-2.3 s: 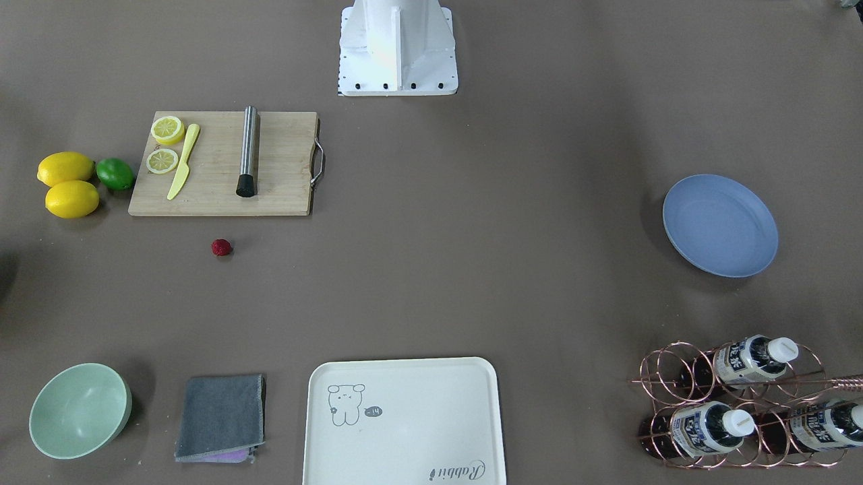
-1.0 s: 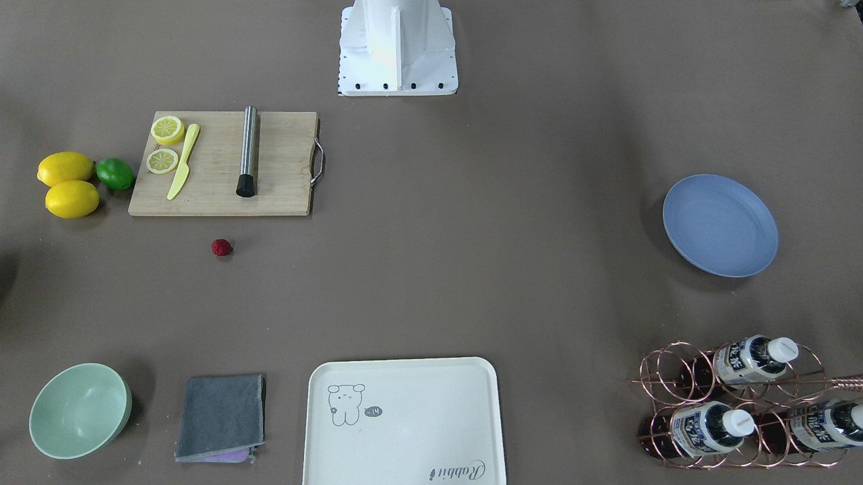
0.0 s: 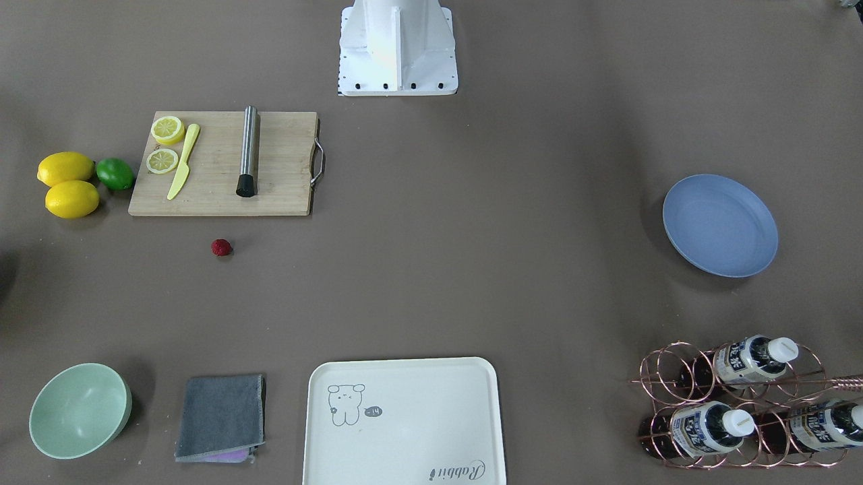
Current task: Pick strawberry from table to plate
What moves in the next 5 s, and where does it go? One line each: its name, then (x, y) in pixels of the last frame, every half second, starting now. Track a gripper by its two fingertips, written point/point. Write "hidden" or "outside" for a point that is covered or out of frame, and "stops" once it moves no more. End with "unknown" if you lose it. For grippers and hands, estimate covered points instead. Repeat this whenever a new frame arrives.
red strawberry: (221, 248) (221, 248) (221, 248) (221, 248) (221, 248) (221, 248) (221, 248) (223, 247) (232, 244) stops
robot's left gripper: outside outside outside/(847, 225) outside/(815, 231) outside/(817, 230) outside/(824, 229) outside/(825, 229) outside/(825, 229) outside/(825, 229) outside/(826, 231) outside/(830, 248)
robot's right gripper: outside outside outside (46, 211)/outside (165, 231)/(115, 232) (223, 239)/(179, 240) (237, 249)/(198, 250) (235, 251)/(205, 251) (239, 248)/(222, 248) (253, 245)/(236, 245) (249, 253)/(232, 254)

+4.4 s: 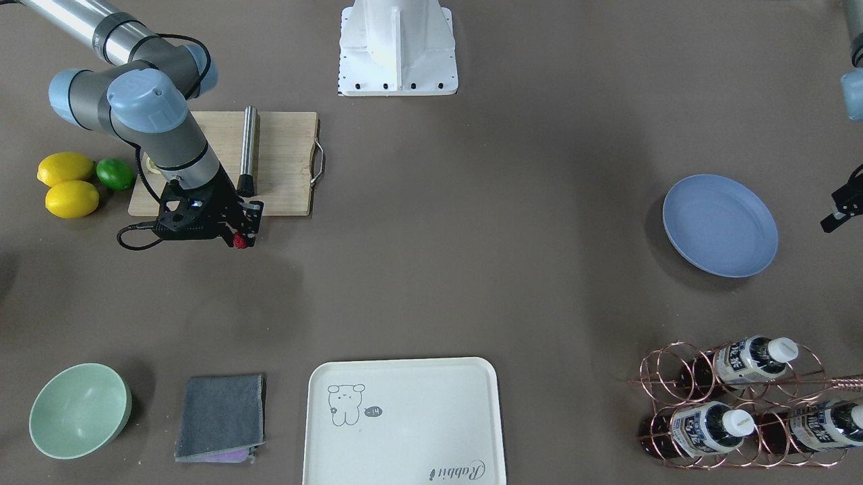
red strawberry: (240, 241) (235, 243) (229, 244) (227, 243) (226, 241) (224, 240) (227, 238) (229, 235) (252, 231) (285, 226) (319, 221)
blue plate: (720, 225) (720, 225) (720, 225) (708, 228) (697, 231) (685, 234) (579, 240) (462, 247) (412, 246) (401, 240) (391, 234)
robot's left gripper: outside/(826, 230) outside/(831, 247) (859, 258)/(814, 247) (806, 244)/(772, 234) (777, 240)/(760, 234) (743, 239)/(741, 239) (634, 264)/(633, 263) (512, 260)/(510, 260) (451, 236)/(449, 236) (471, 246)/(448, 242) (616, 263)/(572, 253)
robot's right gripper: (251, 245)/(234, 245) (251, 252)/(234, 252) (242, 249)/(224, 250) (241, 245)/(223, 246) (239, 246)/(220, 246) (239, 246)/(220, 246) (241, 244)/(222, 245) (243, 241)/(225, 242) (255, 238)/(236, 239) (279, 230)/(261, 231) (325, 222)/(307, 222)

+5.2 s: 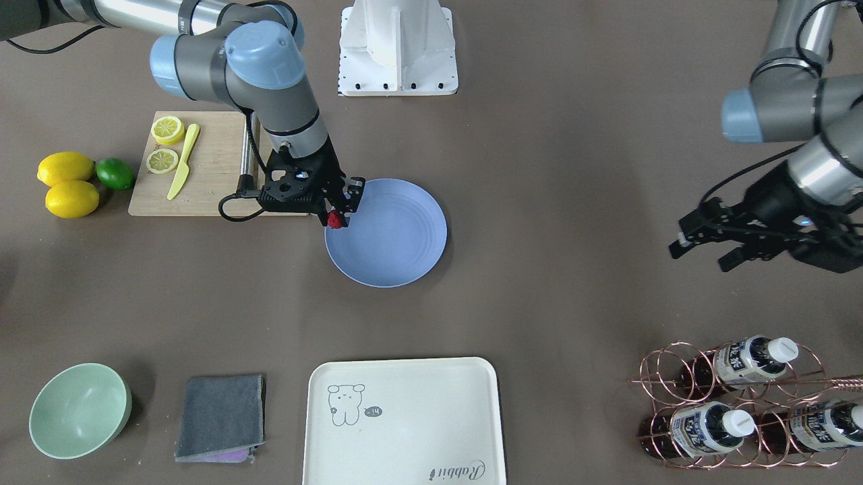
red strawberry: (336, 218) (365, 229) (378, 229) (388, 228) stops
robot's left gripper: (720, 266)/(674, 253) outside/(834, 236) outside outside outside outside outside outside outside stops
robot's right gripper: (346, 227)/(329, 226) (377, 237)/(360, 236) (393, 236)/(376, 235) (396, 235)/(380, 234) (408, 239)/(364, 238) (335, 279)/(281, 280) (115, 309)/(49, 319) outside outside outside outside

